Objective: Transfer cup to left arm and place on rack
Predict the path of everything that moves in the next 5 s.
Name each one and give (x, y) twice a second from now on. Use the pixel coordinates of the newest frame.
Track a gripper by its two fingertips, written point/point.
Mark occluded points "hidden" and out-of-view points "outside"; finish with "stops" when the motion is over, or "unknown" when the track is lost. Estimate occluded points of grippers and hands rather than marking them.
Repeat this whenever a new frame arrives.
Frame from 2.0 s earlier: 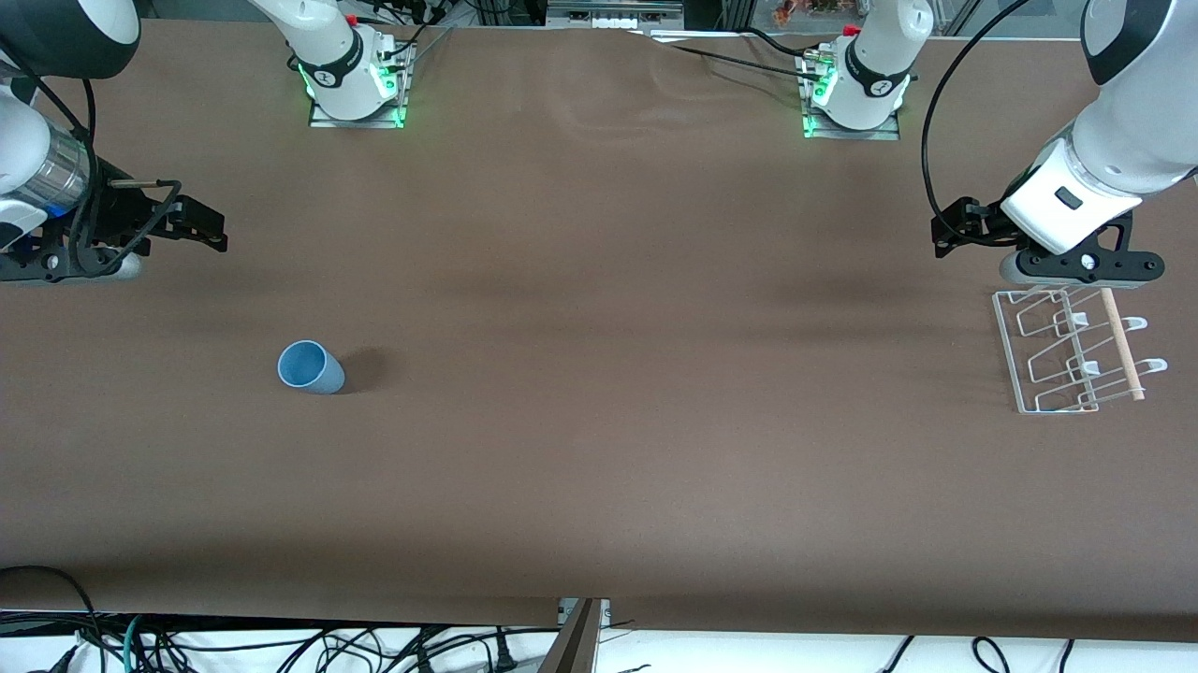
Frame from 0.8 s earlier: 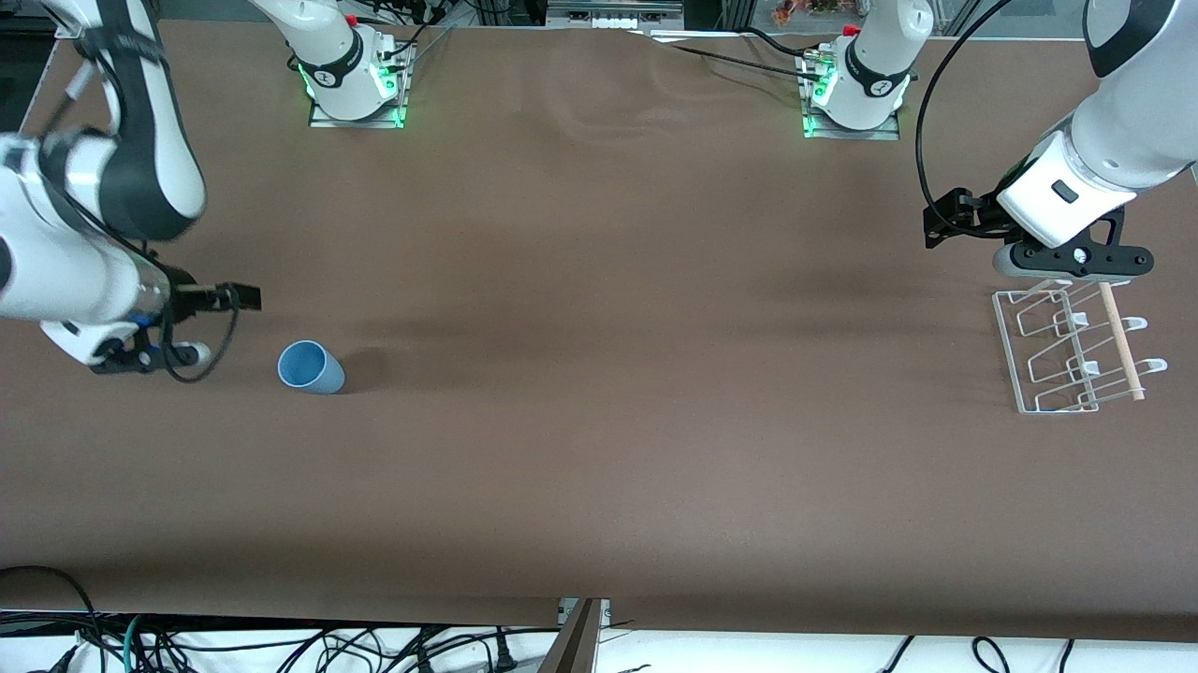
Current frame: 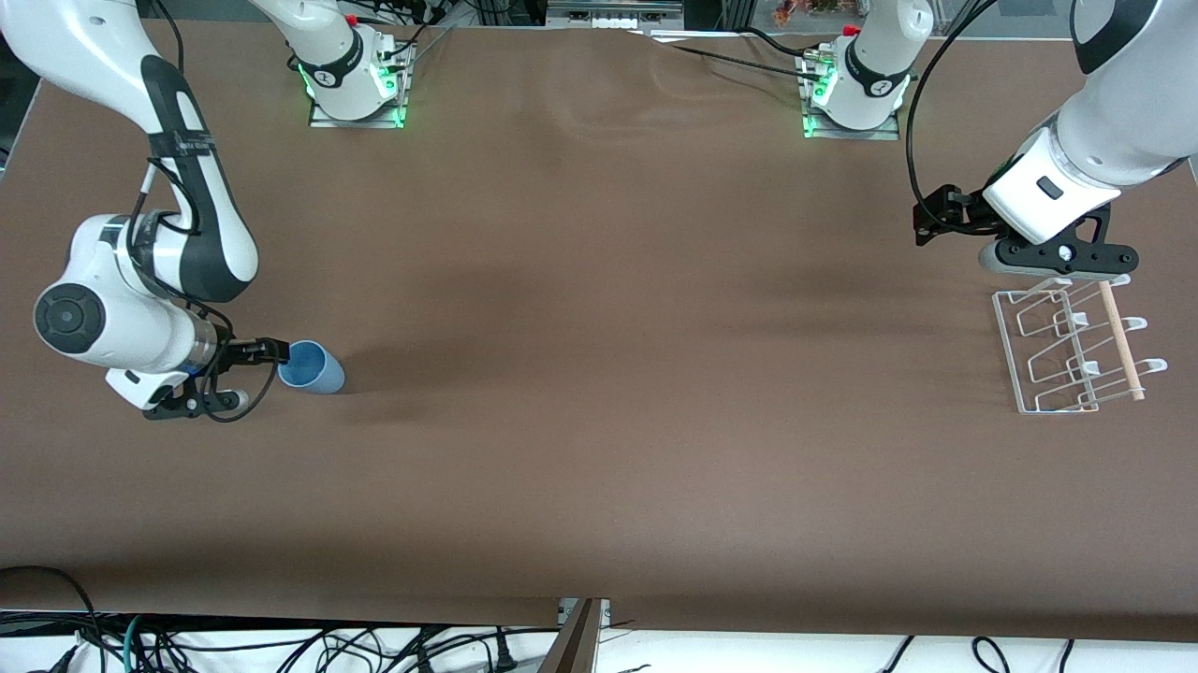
blue plastic cup: (311, 366) (311, 366) (321, 368) (427, 355) (568, 321) (652, 284) (672, 269) (678, 268) (696, 263) (714, 258) (781, 256)
robot's left gripper: (920, 237)/(992, 244) (920, 237)/(993, 244) (920, 237)/(993, 244) (919, 237)/(991, 244) (829, 204)/(888, 230) (786, 208)/(818, 269) (742, 223)/(754, 296) (686, 231)/(693, 303) (677, 243)/(683, 300) (690, 234)/(693, 291) (802, 231)/(802, 284)
robot's right gripper: (228, 365)/(282, 359) (267, 368)/(294, 365) (297, 371)/(300, 371) (396, 348)/(399, 349) (572, 304)/(574, 306) (635, 266)/(637, 268) (656, 250)/(658, 252) (656, 247)/(658, 249) (657, 244)/(659, 247) (614, 253)/(632, 281) (429, 268)/(457, 318)

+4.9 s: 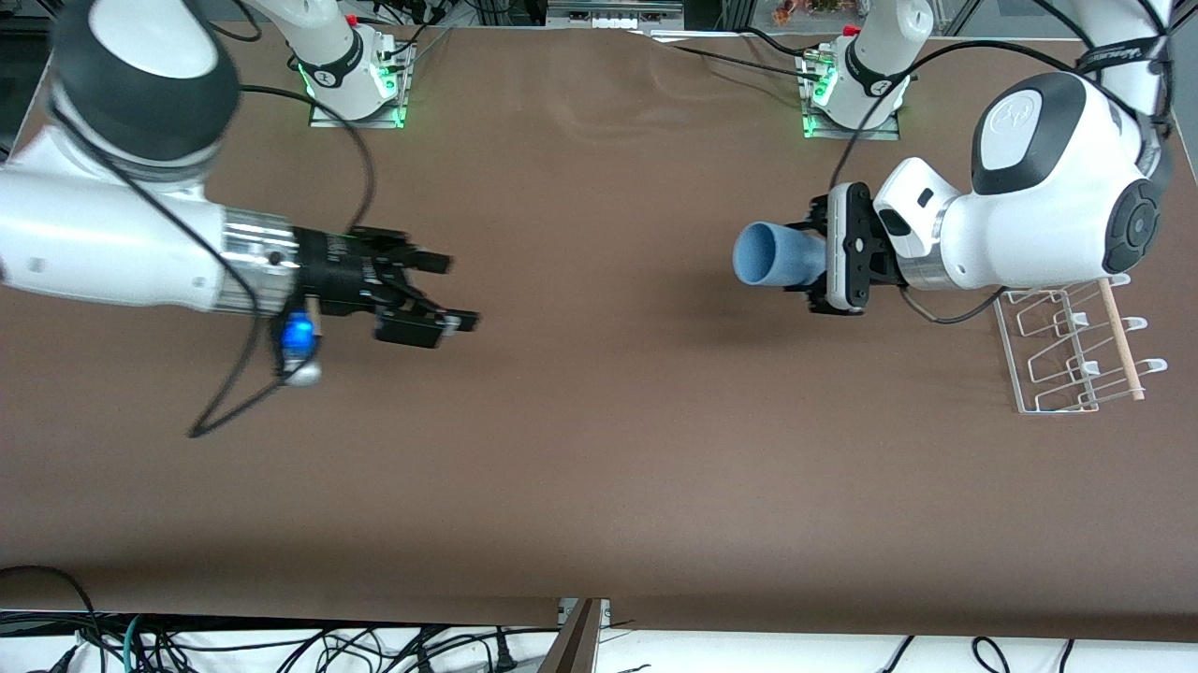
blue plastic cup: (781, 256) hidden (1116, 303) (1136, 296) (1106, 282) (1097, 292) (1084, 306) (1069, 322) (1057, 333) stops
robot's left gripper: (788, 232)/(788, 286) (945, 241)/(956, 292) (1098, 281)/(1116, 332) (1125, 273)/(1147, 318) (1103, 267)/(1123, 306) (1089, 276)/(1107, 314) (1089, 280)/(1107, 318) (1080, 285)/(1096, 322) (1076, 282)/(1098, 328) (1046, 272)/(1094, 309) (965, 272)/(1028, 297)
robot's right gripper: (452, 267)/(478, 320) (297, 281)/(336, 321) (218, 267)/(273, 293) (146, 239)/(210, 243) (122, 246)/(192, 249) (156, 247)/(228, 246) (155, 250)/(229, 247) (151, 253)/(224, 251) (153, 255)/(226, 253) (160, 264)/(233, 262) (161, 265)/(233, 262)

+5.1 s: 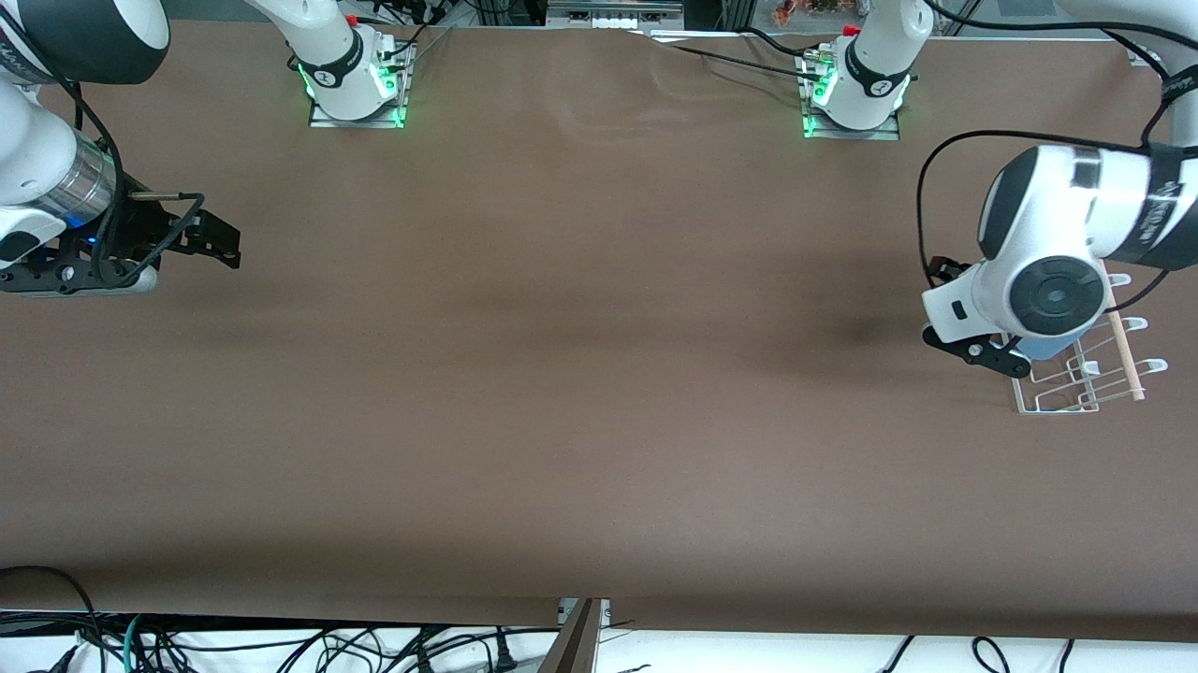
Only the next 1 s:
robot's left gripper: (948, 273)/(1011, 295) (960, 274)/(1033, 286) (982, 248)/(1051, 253)

